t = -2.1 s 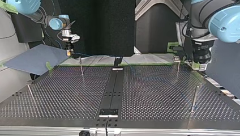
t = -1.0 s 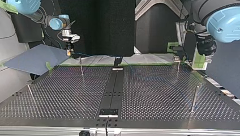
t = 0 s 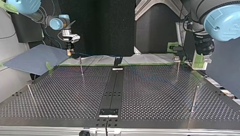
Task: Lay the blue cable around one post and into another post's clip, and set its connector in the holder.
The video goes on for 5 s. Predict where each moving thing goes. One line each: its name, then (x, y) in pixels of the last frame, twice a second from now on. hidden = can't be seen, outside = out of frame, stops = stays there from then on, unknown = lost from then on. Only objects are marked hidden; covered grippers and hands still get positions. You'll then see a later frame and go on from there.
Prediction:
robot's left gripper: (204, 56) (204, 57) (192, 56) (174, 52) (155, 45) (146, 39) (137, 47) (123, 46) (113, 40) (108, 43) (102, 48)

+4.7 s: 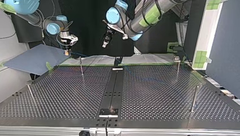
robot's left gripper: (104, 45) (101, 49) (103, 46) (104, 44) (104, 49) (104, 52) (105, 54) stops

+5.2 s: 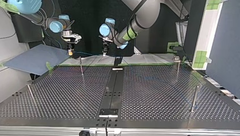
blue cable: (144, 77) (144, 77) (143, 77) (141, 76) (140, 75) (140, 75) (139, 75) stops
robot's left gripper: (104, 56) (103, 55) (98, 54) (94, 52) (92, 52) (91, 52) (91, 53) (91, 54) (92, 54) (90, 54) (89, 53)
robot's right gripper: (72, 53) (71, 53) (70, 53) (68, 54) (67, 54) (66, 55) (65, 56) (63, 56) (62, 56) (60, 57) (59, 57)

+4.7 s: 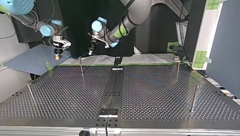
robot's left gripper: (90, 54) (88, 51) (92, 54) (96, 56) (96, 54) (93, 55) (92, 56) (92, 55) (95, 57) (99, 52) (93, 52)
robot's right gripper: (59, 57) (60, 57) (63, 55) (64, 56) (64, 55) (61, 57) (59, 57) (60, 58) (64, 58) (63, 54) (60, 56)

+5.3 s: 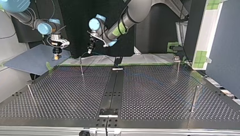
robot's left gripper: (89, 53) (88, 52) (91, 55) (96, 52) (93, 50) (89, 50) (90, 52) (91, 54) (92, 56) (93, 56) (95, 59)

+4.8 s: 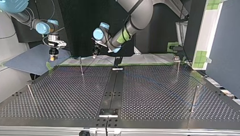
robot's left gripper: (94, 58) (95, 59) (92, 59) (93, 59) (90, 57) (88, 54) (88, 54) (88, 54) (88, 54) (89, 55) (89, 57)

